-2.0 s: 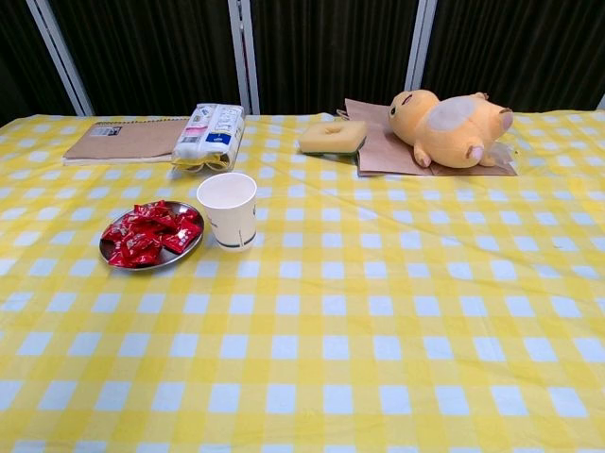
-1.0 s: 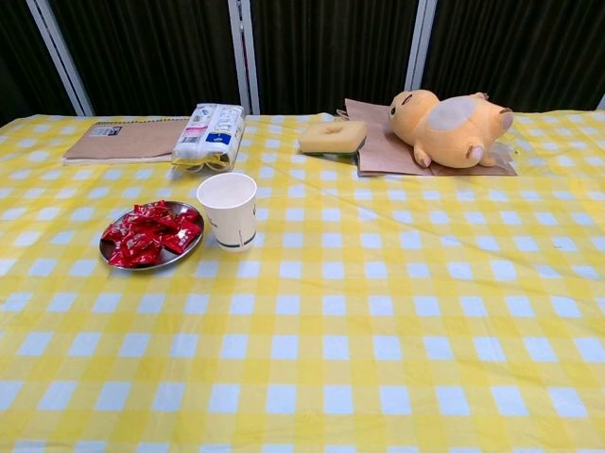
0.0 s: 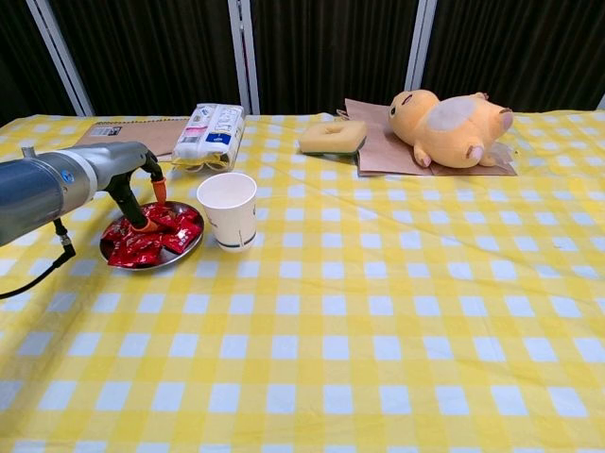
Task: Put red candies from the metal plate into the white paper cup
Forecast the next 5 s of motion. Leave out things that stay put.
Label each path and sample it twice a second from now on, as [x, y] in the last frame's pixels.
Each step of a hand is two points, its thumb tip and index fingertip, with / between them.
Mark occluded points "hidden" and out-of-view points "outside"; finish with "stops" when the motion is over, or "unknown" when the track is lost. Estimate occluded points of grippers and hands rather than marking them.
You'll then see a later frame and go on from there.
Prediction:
red wrapped candy: [155, 213] [150, 200] [173, 166] [220, 157] hidden hidden hidden hidden hidden hidden hidden
red wrapped candy: [139, 243] [138, 245] [138, 245] [138, 245] [138, 245] [138, 245] [138, 245] [145, 243] [140, 242] [138, 197] [216, 143]
red wrapped candy: [181, 237] [181, 241] [181, 243] [181, 243] [181, 243] [181, 243] [181, 243] [183, 242] [175, 247] stops
robot hand with orange fingertips: [156, 227]/[162, 203] [154, 210]/[157, 195] [178, 174]/[180, 163] [224, 172]/[227, 158] [210, 202]/[215, 179] [132, 234]/[144, 201] [110, 256]/[123, 222] [141, 257]/[147, 230] [145, 251]/[147, 238] [145, 206]/[145, 193] [220, 153]/[222, 138]

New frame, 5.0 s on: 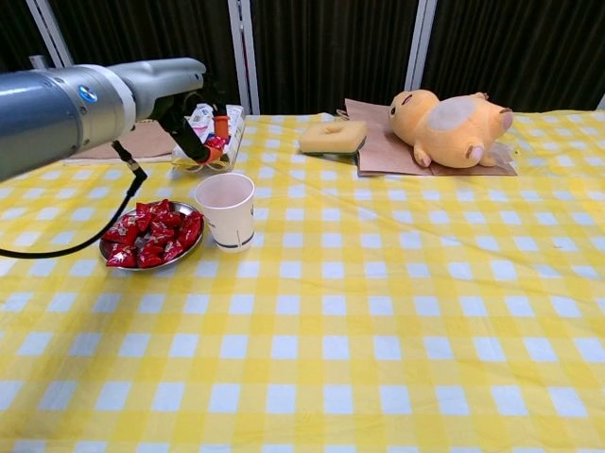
red wrapped candy: [216, 143] [242, 191] hidden hidden hidden hidden hidden hidden hidden hidden hidden
red wrapped candy: [159, 239] [159, 239] [159, 239] [159, 239] [159, 239] [157, 240] [154, 239] [151, 238] [150, 239] [152, 227] [172, 177]
robot hand with orange fingertips: [220, 153]/[222, 138] [228, 189]/[230, 170] [200, 193]/[205, 170] [134, 222]/[141, 195] [144, 249]/[153, 219] [155, 255]/[166, 228] [150, 250]/[159, 226] [139, 245]/[148, 222] [145, 251]/[153, 232] [150, 235]/[155, 222] [172, 185]/[177, 173]

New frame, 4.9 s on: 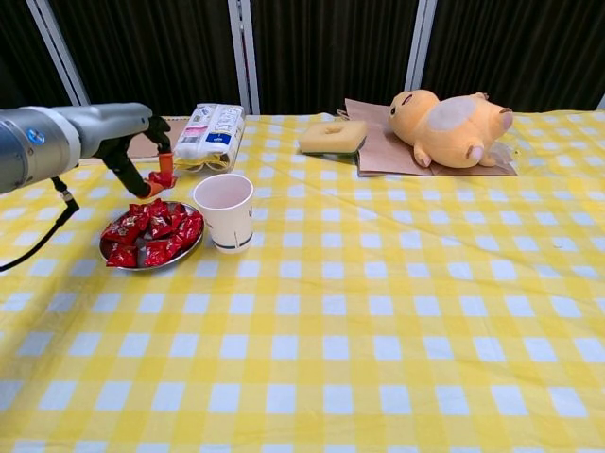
red wrapped candy: [162, 179] [213, 169] hidden hidden hidden hidden hidden hidden hidden hidden hidden
robot hand with orange fingertips: [162, 187]/[166, 176] [214, 178]/[218, 164] [193, 198]/[201, 175] [137, 236]/[151, 200] [144, 268]/[159, 232] [147, 266]/[161, 232] [152, 257]/[165, 223] [158, 259]/[169, 229] [157, 256]/[164, 233] [150, 254]/[154, 235] [150, 258]/[155, 242]

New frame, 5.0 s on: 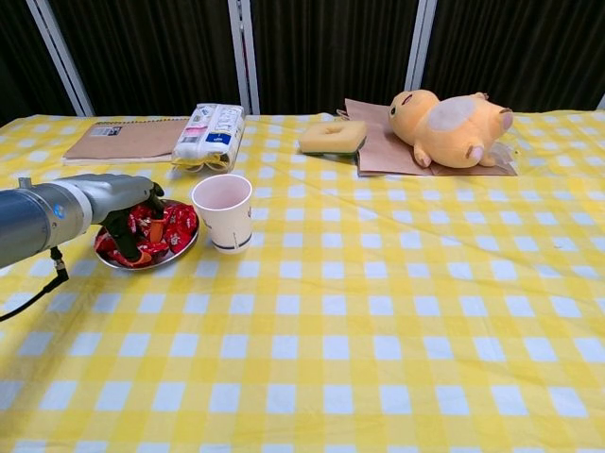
red wrapped candy: [152, 248] [150, 230] [168, 170] [212, 176] [230, 200] [233, 205] stops
red wrapped candy: [177, 239] [175, 239] [175, 239] [175, 239] [175, 239] [175, 239] [175, 239] [178, 240] [172, 240] [169, 241] [163, 241]
robot hand with orange fingertips: [150, 258]/[155, 242] [150, 239]/[154, 225] [166, 177]/[171, 165] [203, 181]/[207, 165] [184, 180]/[189, 157] [149, 214]/[157, 188] [160, 243]/[172, 217] [175, 253]/[184, 228] [165, 254]/[178, 227] [165, 256]/[176, 232] [161, 252]/[168, 235]

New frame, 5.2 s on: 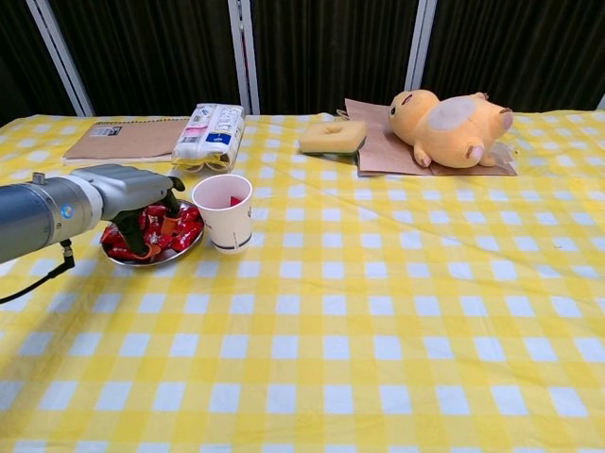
red wrapped candy: [161, 241] [168, 216] [202, 149] [221, 177] [215, 207] stops
robot hand with orange fingertips: [160, 250]/[165, 236] [166, 222]/[172, 209] [204, 160]/[209, 144] [221, 182]/[226, 167] [194, 197]/[207, 173] [134, 214]/[150, 181] [114, 237]/[128, 206] [113, 247]/[124, 221] [118, 249]/[128, 225] [122, 249]/[132, 227] [117, 248]/[126, 229]

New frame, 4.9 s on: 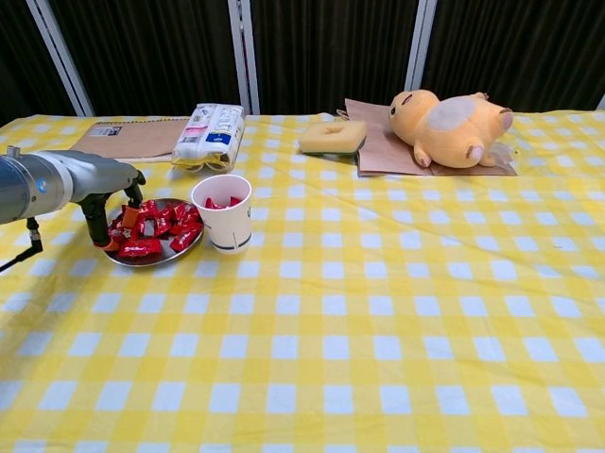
red wrapped candy: [122, 234] [125, 237] [131, 229] [148, 191] [205, 168] [221, 190] [220, 206] stops
robot hand with orange fingertips: [117, 247]/[127, 227] [118, 247]/[126, 231] [124, 236]/[131, 221] [141, 196]/[145, 183] [197, 174]/[200, 159] [215, 187]/[220, 172] [203, 196]/[209, 176] [132, 215]/[143, 184] [123, 250]/[133, 219] [139, 255]/[147, 227] [147, 260]/[152, 231]

